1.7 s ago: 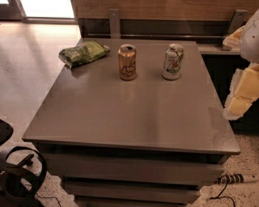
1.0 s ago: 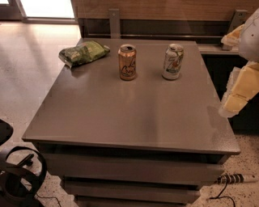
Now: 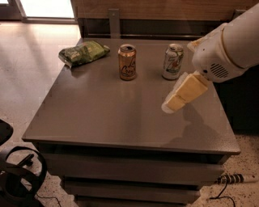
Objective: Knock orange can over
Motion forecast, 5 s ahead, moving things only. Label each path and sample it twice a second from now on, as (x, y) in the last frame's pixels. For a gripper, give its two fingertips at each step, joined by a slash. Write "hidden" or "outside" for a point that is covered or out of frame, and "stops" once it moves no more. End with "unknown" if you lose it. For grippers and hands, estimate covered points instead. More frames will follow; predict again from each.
robot gripper: (166, 109)/(189, 46) (144, 100)/(175, 47) (132, 88)/(168, 44) (123, 76)/(162, 40) (120, 72)/(158, 40) (119, 73)/(157, 42) (117, 75)/(154, 47) (116, 77)/(152, 52) (114, 76)/(145, 54) (113, 72)/(135, 57) (115, 68)/(125, 59)

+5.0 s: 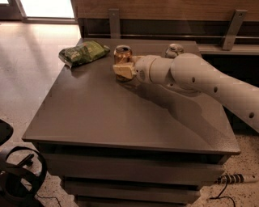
orange soda can: (123, 63) (122, 64) (122, 63) (124, 61) (129, 60) (134, 61) (137, 63) (140, 64) (138, 68) (135, 73) (132, 81)
robot gripper: (115, 68)/(125, 59) (114, 69)/(124, 60) (114, 68)/(124, 59) (116, 67)/(125, 57) (121, 66)/(130, 56) (126, 68)/(134, 57) (130, 70)/(138, 59) (133, 72)/(140, 61) (131, 76)/(138, 65) (128, 82)/(135, 70) (126, 90)/(132, 78)

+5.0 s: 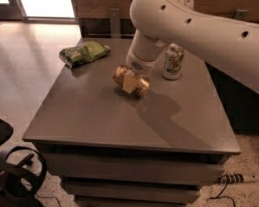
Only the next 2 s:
orange soda can: (132, 81) (131, 83) (129, 86) (127, 89) (123, 95)
robot gripper: (126, 90)/(132, 78) (125, 93)/(131, 81) (125, 96)/(130, 83) (122, 99)/(131, 82) (117, 107)/(136, 76)

